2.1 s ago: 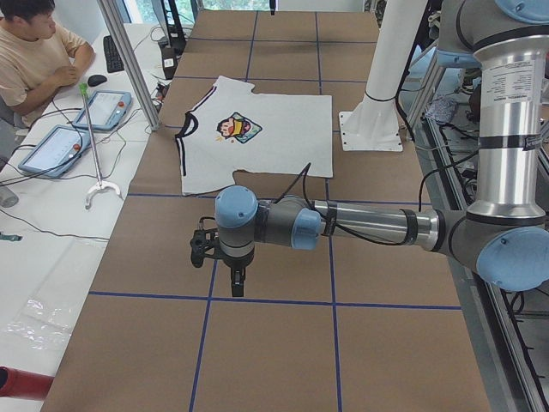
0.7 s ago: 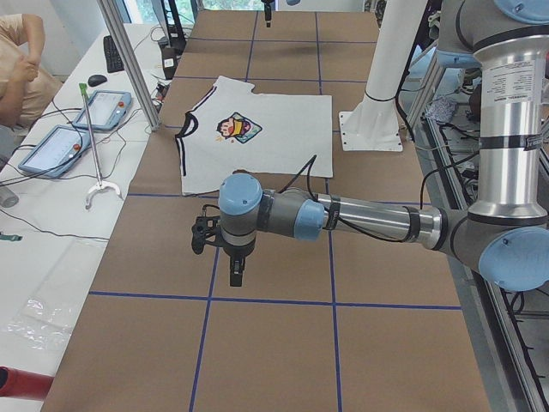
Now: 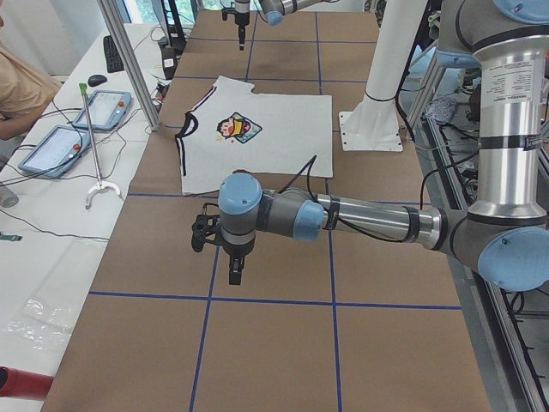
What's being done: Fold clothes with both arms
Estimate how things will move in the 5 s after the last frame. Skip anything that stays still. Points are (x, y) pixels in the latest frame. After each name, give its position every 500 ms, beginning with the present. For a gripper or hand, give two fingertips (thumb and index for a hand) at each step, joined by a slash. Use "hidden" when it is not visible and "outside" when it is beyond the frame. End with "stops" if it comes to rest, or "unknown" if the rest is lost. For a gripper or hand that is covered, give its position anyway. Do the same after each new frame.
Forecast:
robot's left gripper: (236, 280)/(240, 250) (234, 272)/(239, 243) (233, 270)/(239, 240) (234, 271)/(240, 241) (235, 271)/(241, 241) (236, 272)/(241, 242) (235, 271)/(241, 241) (235, 271)/(241, 241) (235, 270)/(241, 240) (234, 265)/(241, 235) (224, 242)/(233, 214)
robot's right gripper: (244, 50)/(243, 43) (225, 70)/(229, 63) (218, 77)/(224, 71) (216, 78)/(222, 73) (218, 80)/(222, 75) (219, 78)/(219, 78) (217, 82)/(218, 82) (213, 90)/(213, 90) (208, 93)/(208, 93) (205, 97)/(208, 95) (202, 97)/(211, 90)

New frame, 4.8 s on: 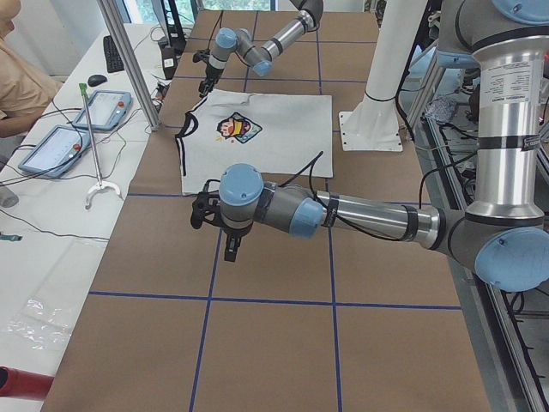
robot's left gripper: (231, 254)/(238, 225) (217, 216)/(225, 190) (205, 193)/(211, 168) (194, 199)/(200, 177) (181, 198)/(186, 181) (180, 195)/(183, 183) (184, 195)/(187, 185) (185, 188)/(186, 187) (190, 162)/(190, 162) (204, 142)/(204, 142) (198, 146)/(198, 146)
robot's right gripper: (202, 98)/(209, 92) (206, 94)/(215, 88) (221, 83)/(229, 81) (235, 69)/(242, 68) stops

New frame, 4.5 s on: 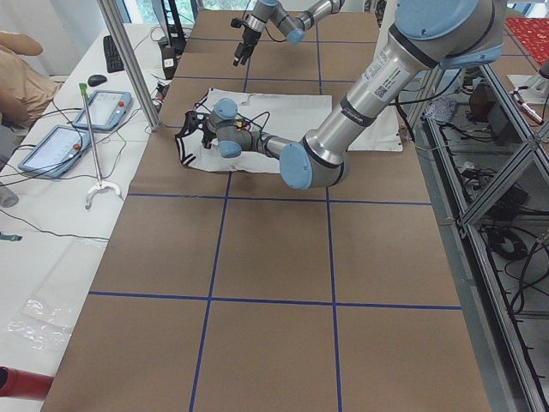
hand on the left: outside outside outside outside outside outside outside outside outside (20, 50)/(28, 49) (39, 58)/(48, 55)
robot's left gripper: (204, 142)/(204, 142) (198, 147)/(198, 147) (195, 148)/(195, 145) (199, 140)/(200, 130) (227, 135)/(229, 122) (250, 143)/(249, 129) (262, 143)/(261, 128) stops
robot's right gripper: (235, 67)/(243, 65) (235, 67)/(242, 65) (234, 66)/(242, 65) (241, 70)/(250, 68) (270, 82)/(279, 79) (305, 95)/(314, 89) (320, 98)/(329, 92) (322, 98)/(331, 93) (323, 100)/(333, 94) (326, 101)/(334, 96) (331, 99)/(331, 98)

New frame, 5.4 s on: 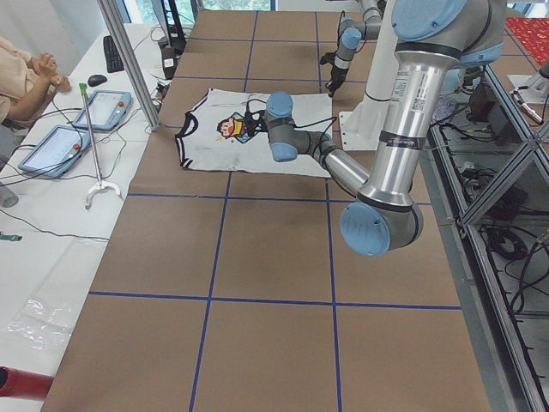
white printed T-shirt: (257, 133) (257, 133) (257, 133) (257, 133) (257, 133) (257, 133) (259, 128) (256, 126) (252, 126) (246, 127) (239, 127)
robot's left gripper: (277, 143)/(274, 128) (316, 166)/(311, 147) (334, 178)/(327, 162) (335, 180)/(328, 166) (334, 181)/(328, 170) (330, 172)/(330, 172) (333, 150)/(332, 149) (340, 131)/(340, 130) (317, 125)/(316, 124) (266, 133)/(266, 133) (237, 142)/(237, 141)
robot's right gripper: (331, 97)/(331, 97) (331, 95)/(332, 95) (331, 95)/(332, 95) (331, 95)/(332, 95) (331, 95)/(331, 94) (331, 94)/(331, 94) (333, 88)/(333, 87) (335, 74)/(336, 74) (312, 69)/(312, 69) (275, 66)/(275, 65) (244, 68)/(244, 68)

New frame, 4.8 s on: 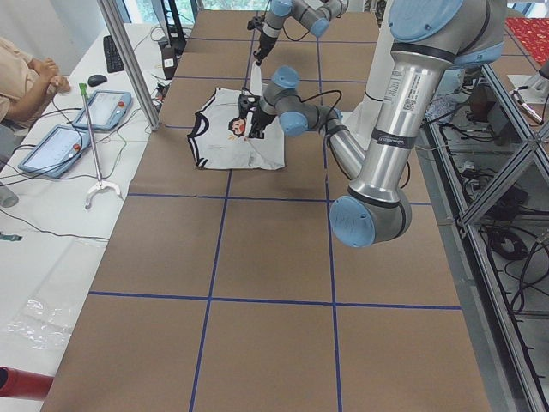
hand on the left: (41, 61)/(51, 58) (41, 61)/(51, 58) (41, 61)/(51, 58) (36, 60)/(44, 57) (31, 58)/(38, 55) outside outside outside outside outside outside
robot's left gripper: (246, 139)/(246, 138) (222, 150)/(222, 150) (208, 154)/(208, 153) (204, 155)/(204, 155) (203, 155)/(203, 154) (202, 158)/(202, 157) (203, 162)/(203, 155) stops
robot's right gripper: (254, 65)/(254, 65) (234, 75)/(234, 75) (227, 83)/(227, 82) (224, 84)/(224, 83) (222, 83)/(223, 83) (222, 83)/(223, 83) (220, 84)/(223, 82) (235, 84)/(240, 81) (261, 86)/(268, 84) (270, 93)/(278, 91) (271, 95)/(278, 93)

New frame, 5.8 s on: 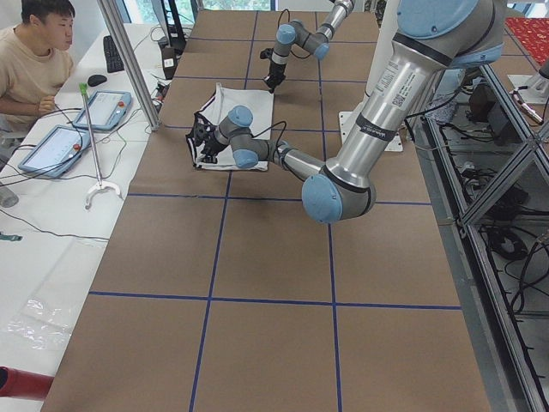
white printed T-shirt: (232, 129) (249, 124) (266, 119) (280, 115) (292, 113) (303, 111) stops
robot's left gripper: (203, 162)/(203, 154) (204, 159)/(204, 151) (213, 151)/(213, 140) (244, 134)/(243, 121) (267, 137)/(263, 121) (290, 147)/(284, 132) (299, 154)/(292, 141) (301, 154)/(295, 142) (303, 154)/(298, 145) stops
robot's right gripper: (271, 93)/(271, 92) (272, 89)/(272, 89) (302, 85)/(302, 85) (343, 79)/(343, 79) (355, 80)/(359, 76) (315, 85)/(328, 77) (285, 79)/(298, 74) (274, 78)/(286, 73) stops

